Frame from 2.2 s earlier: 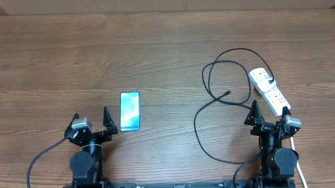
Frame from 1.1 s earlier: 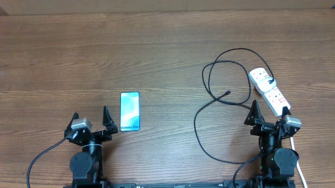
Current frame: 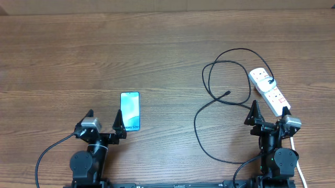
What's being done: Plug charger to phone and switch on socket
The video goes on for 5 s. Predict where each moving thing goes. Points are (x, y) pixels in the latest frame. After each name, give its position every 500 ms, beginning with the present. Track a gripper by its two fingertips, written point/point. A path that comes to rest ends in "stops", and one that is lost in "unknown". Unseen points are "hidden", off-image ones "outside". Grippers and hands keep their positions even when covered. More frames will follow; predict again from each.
blue-screen smartphone: (130, 111) (130, 111) (130, 111) (130, 111) (130, 111) (130, 111) (130, 111) (130, 111) (139, 117) (154, 114) (161, 110)
robot's left gripper: (93, 111)/(119, 111) (82, 95)/(112, 94) (90, 76)/(119, 72) (101, 96)/(129, 93) (112, 105)/(137, 103) (116, 109)/(140, 107) (120, 112)/(142, 111) (121, 111)/(139, 111) (131, 117)/(148, 114) (149, 116)/(163, 109) (162, 114)/(172, 104)

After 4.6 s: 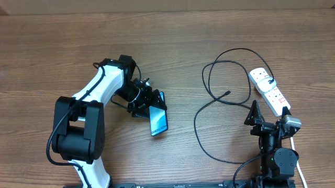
blue-screen smartphone: (158, 113) (162, 109) (164, 106) (165, 102) (166, 99) (165, 100) (161, 102) stops
robot's left gripper: (153, 116)/(166, 109) (161, 113)/(171, 103) (159, 109)/(166, 98) (162, 107)/(168, 92) (165, 103)/(168, 88) (161, 105)/(168, 92) (156, 106)/(165, 95) stops
robot's right gripper: (256, 102)/(283, 108) (256, 102)/(283, 108) (256, 102)/(283, 108) (256, 102)/(283, 108) (256, 102)/(283, 108) (256, 102)/(283, 108) (256, 102)/(283, 108) (220, 122)/(230, 113) (220, 123)/(231, 121) (205, 121)/(223, 123) (166, 122)/(189, 122)

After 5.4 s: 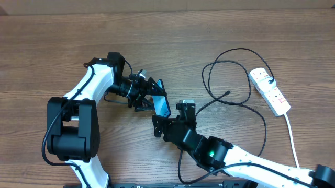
blue-screen smartphone: (161, 102) (162, 102) (161, 104) (160, 106) (181, 93) (198, 93) (190, 93) (176, 92) (169, 93) (165, 96) (162, 97)
robot's left gripper: (156, 106)/(165, 95) (157, 106)/(166, 94) (156, 106)/(165, 93) (155, 107)/(167, 90) (145, 94)/(157, 77) (80, 87)/(102, 77) (105, 112)/(111, 100) (151, 95)/(156, 84) (155, 98)/(158, 81) (159, 95)/(161, 86) (159, 93)/(160, 88)
robot's right gripper: (155, 117)/(177, 117) (156, 109)/(164, 110) (160, 109)/(162, 109) (160, 108)/(161, 108) (178, 100)/(178, 100) (201, 98)/(201, 98) (187, 96)/(187, 96) (174, 97)/(174, 97) (165, 103)/(165, 103) (164, 104)/(164, 104) (161, 103)/(161, 103)

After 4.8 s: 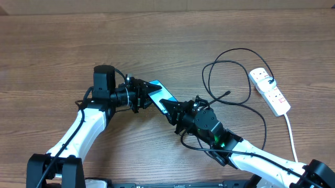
blue-screen smartphone: (163, 97) (160, 97) (157, 96) (155, 96) (156, 98) (155, 98) (152, 97) (150, 96) (150, 96) (150, 96) (150, 87)
black charger cable: (231, 103) (231, 103) (231, 103) (231, 103) (231, 103) (233, 106) (233, 109) (232, 109) (232, 109) (231, 109) (229, 111)
robot's left gripper: (159, 95)/(160, 87) (160, 91)/(160, 90) (153, 89)/(153, 89) (153, 92)/(153, 92) (156, 94)/(156, 94) (156, 94)/(156, 94) (149, 91)/(149, 90) (149, 91)/(149, 90) (149, 90)/(149, 90) (149, 90)/(149, 90) (147, 77)/(147, 76)
robot's right gripper: (162, 103)/(162, 103) (162, 101)/(162, 103) (175, 96)/(185, 111) (208, 91)/(224, 104) (203, 101)/(211, 108) (204, 109)/(204, 109) (197, 127)/(200, 128) (192, 116)/(212, 118) (196, 115)/(208, 117) (202, 117)/(202, 117) (194, 129)/(194, 129)

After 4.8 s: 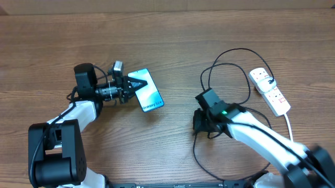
blue-screen smartphone: (146, 90) (156, 82) (162, 84) stops
black charger cable: (232, 110) (226, 112) (221, 112) stops
robot's left gripper: (147, 83)/(147, 83) (155, 72)/(155, 72) (164, 77)/(164, 77) stops
robot's right gripper: (198, 124)/(198, 124) (182, 141)/(182, 141) (169, 141)/(169, 141) (167, 131)/(167, 131) (167, 129)/(167, 129) stops

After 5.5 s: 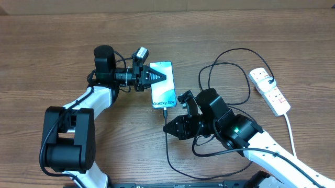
blue-screen smartphone: (163, 85) (163, 84) (162, 85) (158, 82) (158, 82) (157, 82) (150, 79) (134, 74) stops
robot's left gripper: (166, 78)/(166, 78) (166, 78)/(166, 77) (166, 78)/(166, 78) (161, 76)/(161, 76) (160, 75)/(160, 75) (160, 75)/(160, 75) (158, 74)/(158, 74) (136, 67)/(136, 67) stops
robot's right gripper: (165, 128)/(165, 128) (165, 124)/(165, 124) (164, 122)/(164, 122) (163, 123)/(163, 123) (160, 124)/(160, 124) (187, 135)/(187, 135) (191, 122)/(204, 124) (186, 113)/(199, 117) (185, 124)/(192, 128) (187, 127)/(189, 129) (188, 124)/(188, 125)

